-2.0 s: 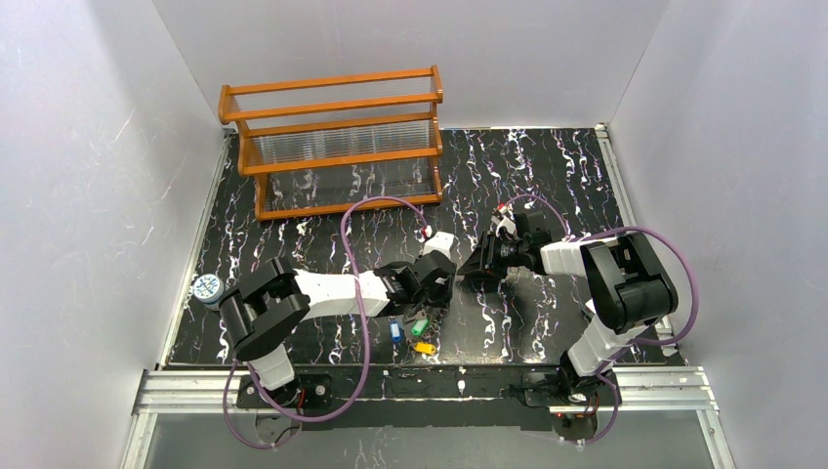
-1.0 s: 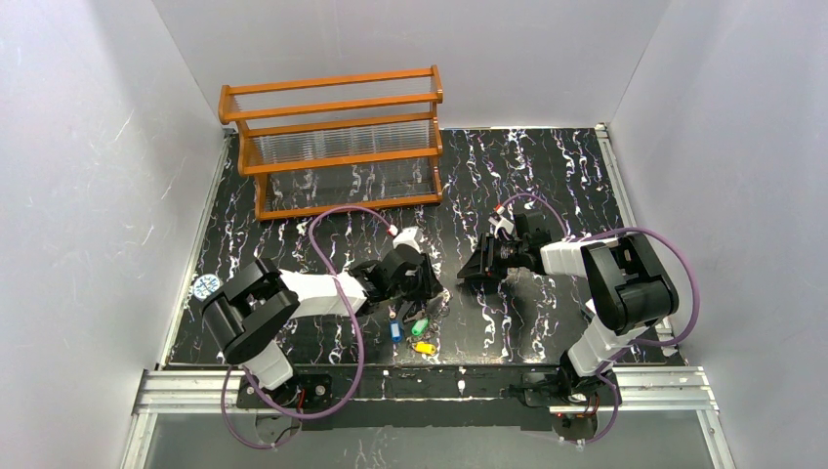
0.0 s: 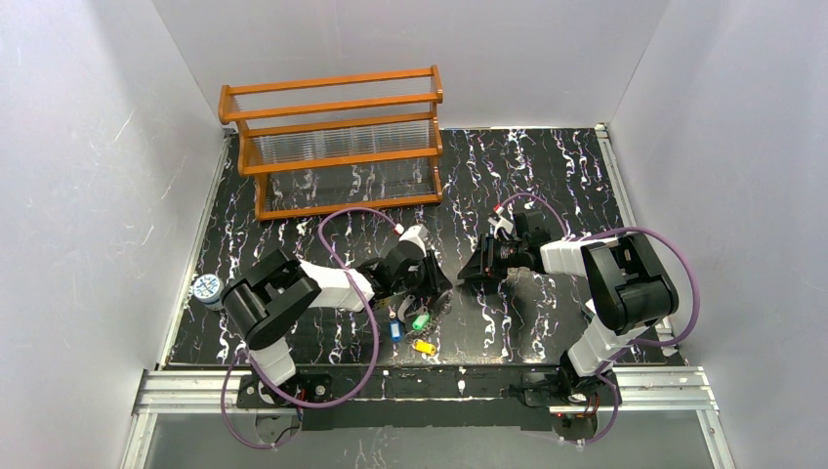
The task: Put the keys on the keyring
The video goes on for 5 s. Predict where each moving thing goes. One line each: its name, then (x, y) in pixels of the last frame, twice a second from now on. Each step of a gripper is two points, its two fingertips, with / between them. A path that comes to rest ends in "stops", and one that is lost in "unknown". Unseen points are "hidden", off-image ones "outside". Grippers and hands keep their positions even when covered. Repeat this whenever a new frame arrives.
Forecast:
keyring with yellow and green tagged keys: (423, 317) (424, 315) (424, 312) (424, 311) (434, 297) (424, 291) (419, 289) (429, 280) (428, 282) stops
robot's left gripper: (444, 285)/(450, 284) (445, 281)/(448, 281) (449, 280)/(455, 280) (457, 283)/(458, 283) (455, 258)/(457, 259) (429, 254)/(431, 255) (428, 254)/(429, 256) (431, 251)/(432, 252) (434, 253)/(435, 255) (428, 243)/(439, 258) (407, 227)/(422, 240)
robot's right gripper: (458, 276)/(465, 279) (459, 276)/(465, 279) (459, 276)/(465, 279) (459, 277)/(466, 279) (456, 254)/(468, 254) (453, 241)/(459, 228) (436, 272)/(434, 258) (433, 269)/(432, 255) (429, 265)/(428, 260) stops

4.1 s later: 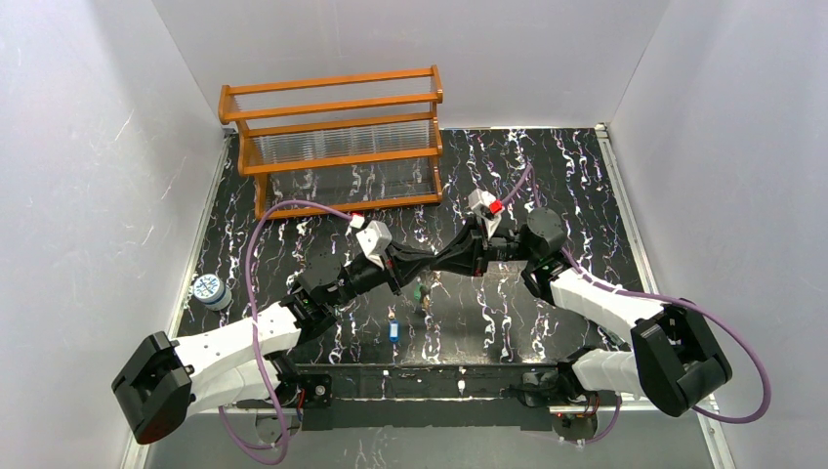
robot's left gripper: (435, 253)/(436, 255) (424, 239)/(440, 259) (405, 227)/(417, 240) (409, 255)/(415, 273) (408, 262)/(412, 281) (425, 280)/(427, 295) (425, 269)/(430, 286) (426, 267)/(429, 279) (431, 271)/(433, 278) (432, 272)/(432, 274) (428, 263)/(433, 281)

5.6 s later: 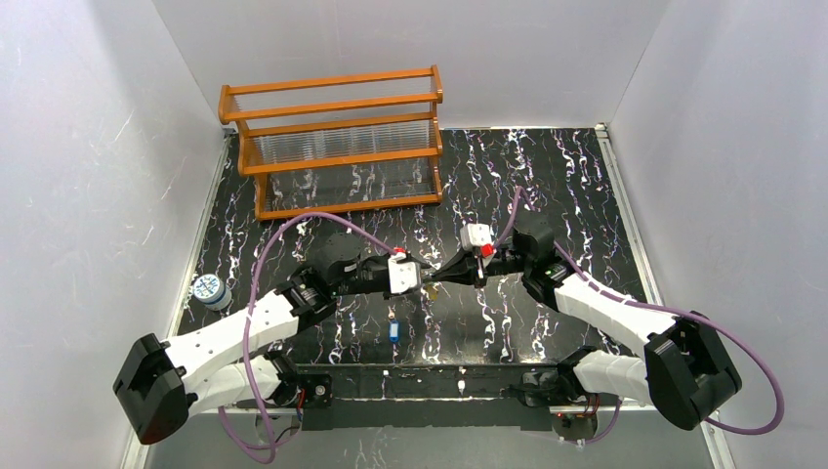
keyring with yellow and green tagged keys: (426, 284) (426, 285) (417, 300) (414, 293) (412, 285) (416, 295) stops
robot's left gripper: (432, 268)/(433, 279) (433, 272)/(433, 275) (427, 255)/(428, 257) (416, 259)/(416, 261) (416, 257)/(416, 259) (421, 260)/(422, 262) (422, 260)/(422, 262) (420, 252)/(425, 263) (403, 253)/(407, 262) (409, 266)/(411, 274) (421, 273)/(423, 280)
robot's right gripper: (431, 276)/(431, 276) (431, 276)/(431, 272) (430, 273)/(435, 236) (423, 255)/(433, 224) (425, 269)/(427, 252) (420, 263)/(420, 258) (418, 264)/(418, 264) (420, 259)/(420, 259) (424, 260)/(424, 260) (425, 268)/(425, 268) (425, 269)/(425, 269)

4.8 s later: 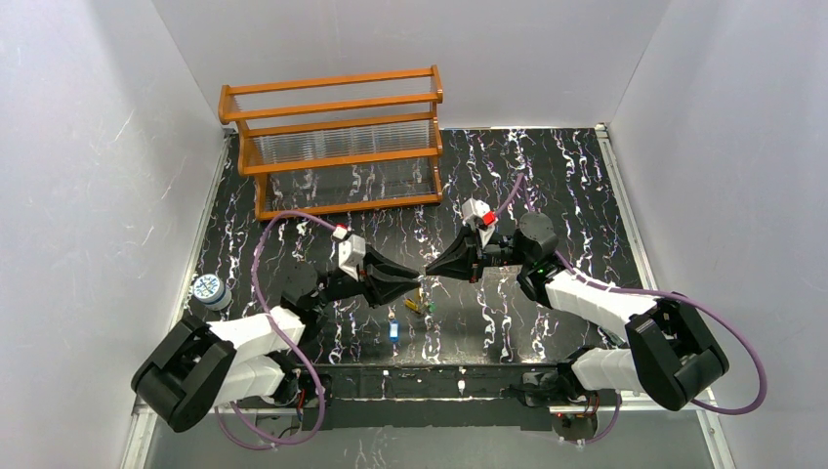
robot's left gripper: (419, 273)/(421, 281) (420, 265)/(422, 272) (423, 265)/(424, 266) (427, 262)/(427, 264) (417, 253)/(418, 254) (415, 269)/(415, 271) (415, 270)/(416, 272) (413, 263)/(416, 272) (401, 249)/(408, 261) (406, 264)/(408, 274) (414, 267)/(416, 276)
robot's right gripper: (425, 269)/(425, 269) (425, 269)/(425, 269) (425, 268)/(425, 268) (428, 276)/(428, 249) (428, 260)/(429, 250) (421, 270)/(420, 259) (415, 271)/(415, 270) (415, 271)/(415, 271) (423, 264)/(423, 264) stops

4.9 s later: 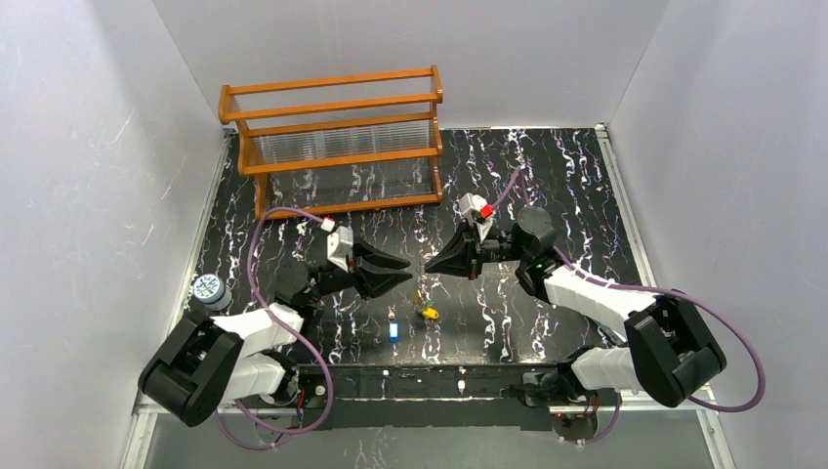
keyring with yellow and green tagged keys: (426, 302) (426, 302) (426, 302) (427, 300) (419, 299) (404, 298) (385, 287) (366, 276) (348, 270) stops
robot's left gripper: (411, 263)/(412, 272) (421, 272)/(421, 276) (422, 269)/(423, 270) (423, 268)/(423, 270) (401, 260)/(402, 262) (392, 265)/(393, 267) (380, 246)/(381, 248) (333, 235)/(335, 236) (320, 241)/(322, 242) stops
robot's right gripper: (424, 267)/(424, 267) (424, 268)/(424, 268) (424, 268)/(424, 268) (427, 275)/(426, 247) (432, 255)/(443, 223) (432, 259)/(444, 227) (424, 258)/(438, 237) (406, 299)/(419, 288) (385, 317)/(395, 306) (383, 322)/(395, 308) (390, 317)/(390, 317)

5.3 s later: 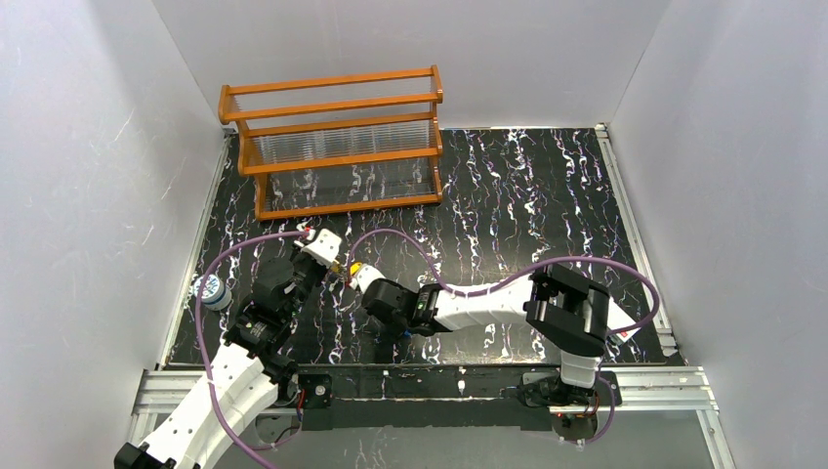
keyring with yellow and green tagged keys: (344, 271) (353, 271) (368, 282) stops
key with blue tag: (401, 332) (423, 296) (446, 290) stops
robot's left gripper: (323, 241)/(325, 242) (348, 250)/(349, 251) (381, 261)/(382, 262) stops
robot's right gripper: (393, 316)/(393, 316) (414, 284)/(414, 284) (442, 278)/(442, 278) (446, 285)/(456, 282) (439, 284)/(448, 282) stops

